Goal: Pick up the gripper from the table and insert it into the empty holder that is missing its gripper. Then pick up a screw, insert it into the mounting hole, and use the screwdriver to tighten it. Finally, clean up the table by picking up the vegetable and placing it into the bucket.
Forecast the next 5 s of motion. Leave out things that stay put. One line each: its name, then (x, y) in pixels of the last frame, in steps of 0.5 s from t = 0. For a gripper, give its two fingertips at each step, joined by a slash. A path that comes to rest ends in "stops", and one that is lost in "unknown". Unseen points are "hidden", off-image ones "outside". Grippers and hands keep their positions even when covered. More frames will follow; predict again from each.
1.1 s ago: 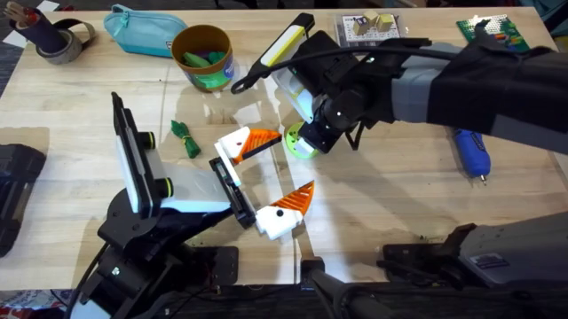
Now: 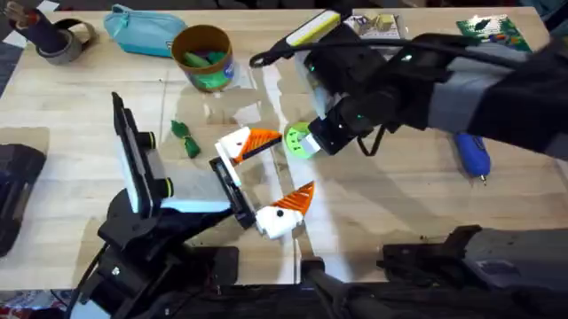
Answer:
robot's right gripper: (314, 141)/(328, 130) (315, 144)/(327, 136) (318, 142)/(325, 137) (320, 141)/(322, 139) (321, 141)/(321, 141) (326, 142)/(326, 142) (311, 103)/(311, 103) (249, 126)/(249, 126) (241, 137)/(241, 137) (242, 138)/(242, 138) (236, 139)/(236, 139)

